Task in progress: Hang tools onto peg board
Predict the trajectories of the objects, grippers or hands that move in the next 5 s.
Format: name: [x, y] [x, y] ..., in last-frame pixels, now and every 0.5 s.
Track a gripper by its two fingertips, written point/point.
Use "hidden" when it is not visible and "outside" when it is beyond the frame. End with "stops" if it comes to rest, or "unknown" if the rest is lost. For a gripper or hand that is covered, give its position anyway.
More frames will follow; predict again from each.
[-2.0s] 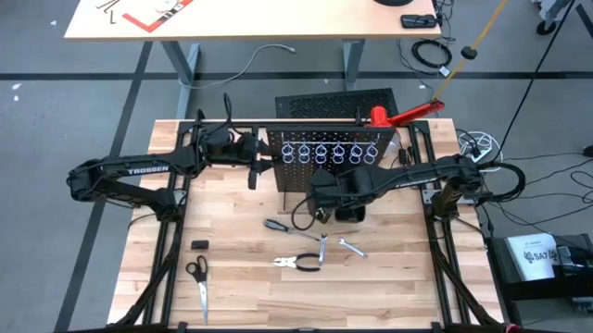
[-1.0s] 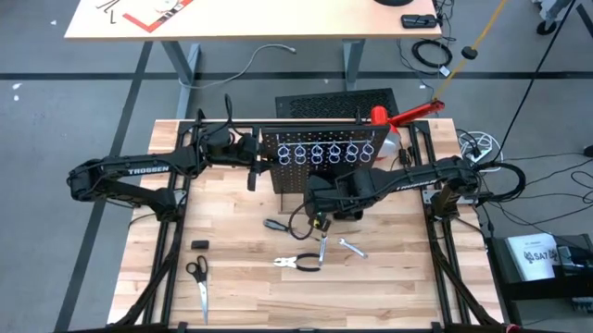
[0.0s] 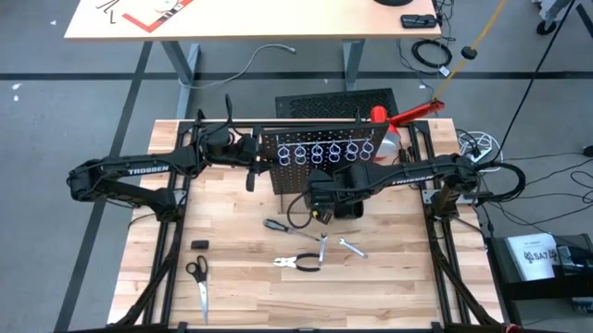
black pegboard with hooks and bins: [322, 160] [322, 160] [322, 160] [322, 160] [322, 159] [320, 154] [314, 148] [316, 152] [317, 156] [319, 160] [319, 161]
grey tool with black ends: hidden hidden hidden [344, 216] [378, 216] [387, 214] hidden hidden hidden [344, 275] [344, 275]
robot's right gripper: [320, 195]/[324, 187] [319, 194]/[321, 191] [321, 189]/[323, 185] [339, 219]/[339, 214] [386, 244]/[386, 239] [384, 218]/[385, 215] [371, 229]/[373, 226] [366, 232]/[367, 228] [352, 250]/[354, 235] [327, 208]/[331, 194] [323, 195]/[324, 182]

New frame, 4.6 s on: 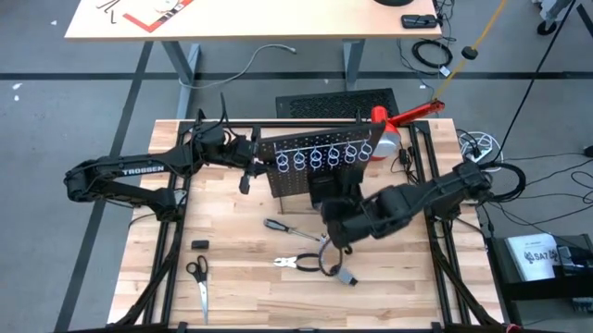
robot's right gripper: [327, 203]/[329, 190] [323, 195]/[323, 182] [324, 211]/[327, 198] [329, 203]/[337, 192] [321, 194]/[328, 182] [319, 187]/[324, 176] [319, 189]/[321, 178] [319, 186]/[320, 177] stops

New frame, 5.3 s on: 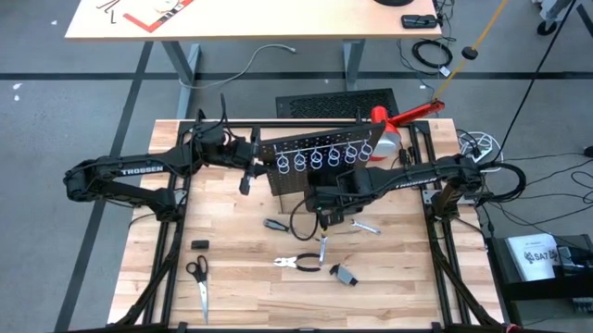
robot's left gripper: [284, 168]/[283, 173] [284, 168]/[283, 172] [284, 168]/[283, 172] [284, 169]/[283, 173] [284, 168]/[283, 172] [284, 168]/[283, 174] [279, 163]/[277, 170] [259, 152]/[257, 167] [233, 140]/[233, 154] [230, 154]/[230, 155] [230, 157]/[230, 158]
robot's right gripper: [317, 195]/[315, 185] [316, 192]/[315, 184] [316, 190]/[315, 188] [315, 189]/[315, 187] [317, 189]/[317, 186] [322, 204]/[322, 202] [339, 216]/[339, 213] [347, 235]/[347, 232] [329, 260]/[329, 257] [313, 271]/[313, 269] [309, 275]/[310, 262]

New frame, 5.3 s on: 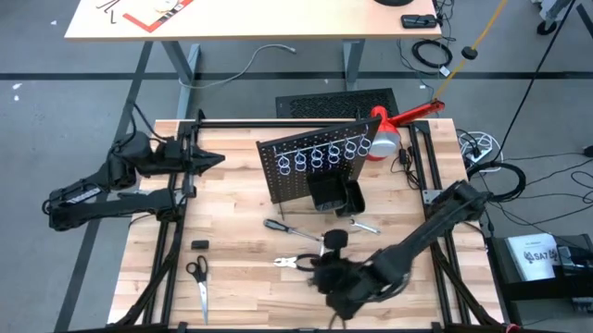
robot's left gripper: [227, 158]/[227, 158] [225, 163]/[225, 163] [237, 165]/[237, 165] [245, 176]/[245, 176] [245, 179]/[245, 179] [242, 183]/[242, 183] [235, 183]/[235, 183] stops
robot's right gripper: [310, 263]/[310, 261] [347, 223]/[347, 223] [388, 195]/[388, 195] [379, 200]/[379, 200] [376, 198]/[376, 198] [375, 198]/[375, 198] [376, 200]/[376, 200] [377, 210]/[377, 210] [375, 199]/[375, 199] stops

